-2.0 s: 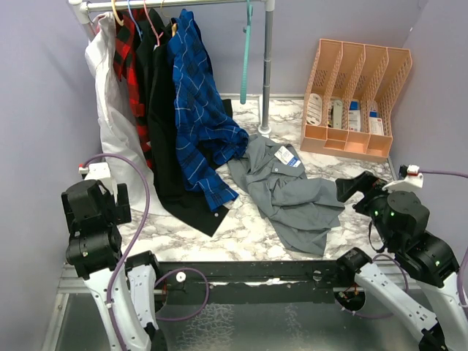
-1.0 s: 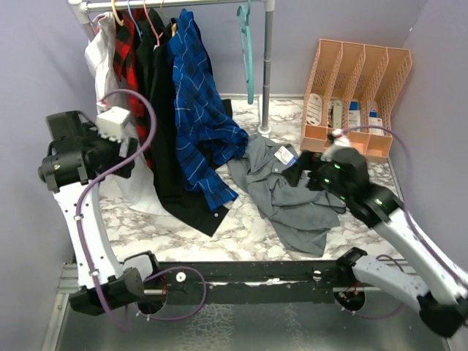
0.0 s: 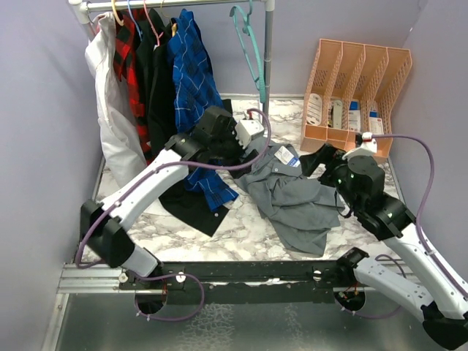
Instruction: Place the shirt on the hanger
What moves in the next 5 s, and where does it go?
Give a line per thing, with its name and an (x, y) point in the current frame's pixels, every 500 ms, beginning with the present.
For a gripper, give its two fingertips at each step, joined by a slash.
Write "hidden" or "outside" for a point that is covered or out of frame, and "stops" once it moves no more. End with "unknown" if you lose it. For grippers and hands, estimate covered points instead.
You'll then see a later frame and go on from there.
gray button-up shirt: (288, 192) (288, 192) (288, 192) (288, 192) (288, 192) (288, 192) (288, 192) (289, 192) (292, 194) (289, 178) (274, 135)
robot's left gripper: (237, 151)/(250, 170) (258, 157)/(270, 170) (267, 149)/(278, 161) (272, 145)/(282, 157) (273, 151)/(280, 160) (273, 157)/(278, 164) (269, 166)/(270, 167) (270, 167)/(270, 167) (251, 185)/(251, 185) (253, 160)/(253, 161) (252, 76)/(253, 76)
robot's right gripper: (302, 157)/(326, 164) (298, 162)/(322, 172) (299, 168)/(314, 177) (304, 164)/(316, 172) (302, 166)/(308, 170) (300, 167)/(304, 169) (300, 164)/(301, 164) (302, 167)/(302, 167) (310, 155)/(311, 155) (315, 126)/(316, 126) (321, 46)/(321, 45)

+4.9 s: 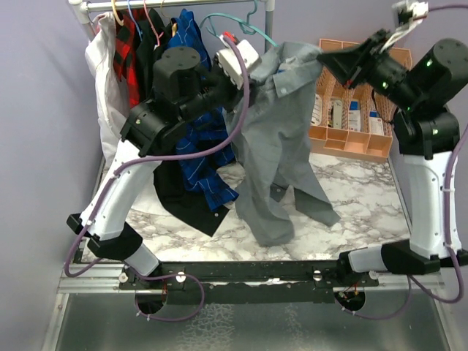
gray button-up shirt: (277, 139) (261, 117) (256, 194) stops
teal plastic hanger: (252, 43) (252, 43) (252, 43) (252, 43) (252, 43) (252, 43) (252, 43) (252, 43) (250, 42) (250, 38) (255, 31)
robot's left gripper: (254, 81)/(254, 82) (230, 63)/(231, 63) (234, 169)/(234, 169) (251, 174)/(260, 185) (225, 102)/(242, 120) (226, 111)/(241, 127) (213, 113)/(229, 127) (203, 123)/(220, 137) (204, 123)/(220, 138) (204, 124)/(220, 140) (206, 135)/(218, 154)
robot's right gripper: (320, 54)/(321, 53) (324, 46)/(325, 45) (305, 181)/(305, 181) (304, 202)/(305, 202) (302, 202)/(303, 202) (299, 174)/(316, 174) (298, 77)/(323, 71) (277, 58)/(298, 45) (255, 70)/(269, 61) (260, 56)/(261, 56) (264, 49)/(266, 48)

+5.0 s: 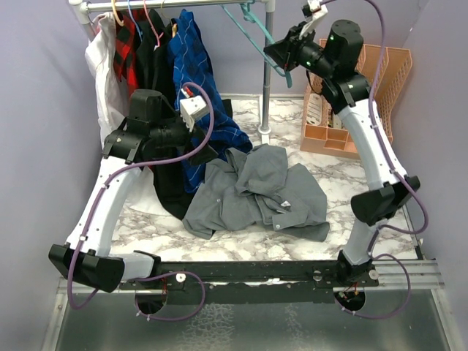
teal plastic hanger: (255, 31) (269, 64) (318, 153) (340, 196) (340, 209) (333, 216) (321, 217) (310, 199) (297, 193) (289, 184) (286, 184)
robot's left gripper: (206, 135)/(218, 154) (201, 139)/(212, 161) (225, 156)/(232, 182) (259, 174)/(265, 195) (254, 184)/(256, 198) (256, 187)/(256, 188) (259, 157)/(259, 158) (257, 158)/(258, 159) (265, 151)/(266, 151) (265, 157)/(265, 157) (257, 185)/(257, 185)
robot's right gripper: (265, 49)/(266, 48) (281, 83)/(282, 82) (327, 168)/(329, 168) (351, 214)/(353, 214) (348, 220)/(350, 221) (342, 232)/(343, 232) (332, 234)/(333, 234) (321, 211)/(322, 211) (307, 204)/(308, 204) (300, 189)/(301, 190) (296, 192)/(296, 193)

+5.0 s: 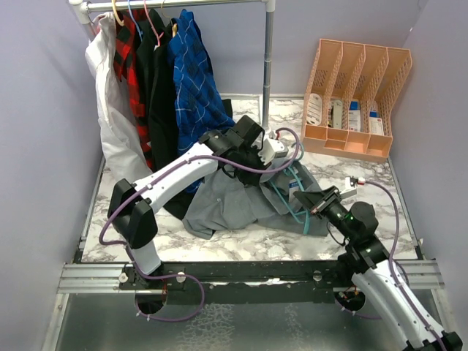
gray button-up shirt: (254, 193) (252, 191) (250, 186) (248, 185) (247, 186) (245, 187) (244, 188) (245, 190) (242, 187) (233, 181) (233, 184)
teal plastic hanger: (286, 184) (285, 181) (285, 178) (279, 181) (275, 184) (273, 187) (272, 188) (272, 187) (260, 169) (234, 152) (230, 161)
robot's left gripper: (257, 184)/(257, 185) (259, 185)/(269, 204) (222, 88)/(230, 118) (246, 127)/(236, 154) (251, 148)/(237, 173) (253, 135)/(240, 161) (251, 156)/(240, 171) (244, 176)/(242, 180) (245, 166)/(244, 168) (209, 144)/(208, 146) (207, 148)/(207, 151)
robot's right gripper: (296, 192)/(297, 193) (291, 188)/(291, 189) (291, 185)/(292, 185) (285, 190)/(285, 189) (280, 196)/(281, 195) (281, 203)/(282, 202) (281, 204)/(281, 203) (282, 204)/(282, 203) (282, 198)/(289, 185) (307, 181)/(324, 164) (286, 200)/(291, 198)

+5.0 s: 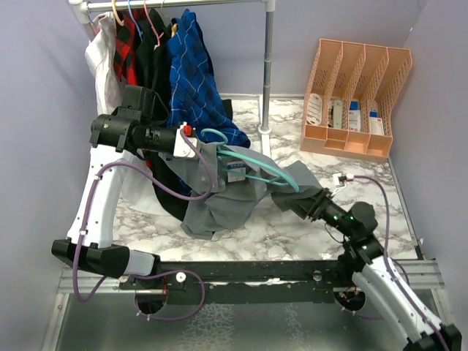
gray button-up shirt: (233, 184) (231, 183) (231, 183) (231, 183) (231, 182) (233, 184) (233, 183) (233, 179) (233, 176) (235, 174) (238, 174)
teal plastic hanger: (230, 161) (231, 159) (232, 157) (232, 155) (230, 156) (224, 161) (221, 155) (221, 146) (222, 136) (224, 134) (227, 133)
robot's left gripper: (207, 148)/(207, 151) (209, 149)/(208, 151) (210, 146)/(210, 149) (211, 145)/(211, 148) (209, 145)/(208, 147) (200, 144)/(199, 146) (195, 136)/(194, 138) (192, 121)/(192, 123) (190, 120)/(190, 122) (188, 116)/(189, 118) (185, 122)/(185, 123)
robot's right gripper: (285, 200)/(289, 199) (278, 190)/(278, 191) (264, 189)/(262, 191) (256, 184)/(255, 186) (263, 175)/(263, 175) (285, 161)/(285, 161) (293, 164)/(294, 164) (289, 161)/(289, 161) (288, 160)/(289, 160) (281, 151)/(282, 151) (285, 138)/(286, 138)

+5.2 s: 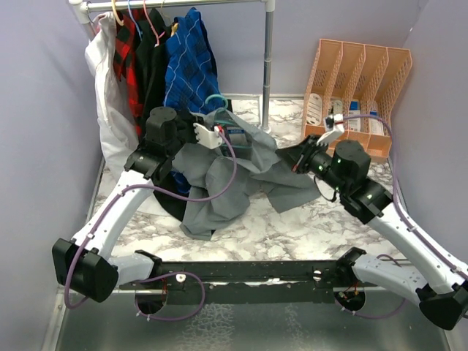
gray button-up shirt: (238, 173) (235, 170) (238, 174) (240, 180) (239, 183) (239, 184) (239, 185) (241, 185) (241, 185) (242, 185) (246, 186)
teal plastic hanger: (227, 132) (231, 132) (233, 141) (233, 148) (232, 156) (233, 158) (234, 159) (234, 159) (238, 160) (248, 162) (259, 164)
robot's left gripper: (187, 111)/(187, 112) (207, 127)/(208, 129) (208, 138)/(208, 140) (208, 137)/(208, 139) (207, 141)/(208, 143) (209, 142)/(209, 144) (210, 143)/(210, 145) (211, 144)/(211, 145) (212, 147)/(212, 149) (204, 121)/(209, 142) (193, 126)/(199, 149)
robot's right gripper: (277, 151)/(278, 151) (256, 156)/(261, 154) (286, 158)/(300, 133) (297, 161)/(318, 139) (282, 164)/(292, 143) (275, 182)/(279, 167) (260, 174)/(262, 163) (250, 168)/(251, 160) (247, 166)/(248, 163) (263, 171)/(264, 168) (282, 175)/(284, 173)

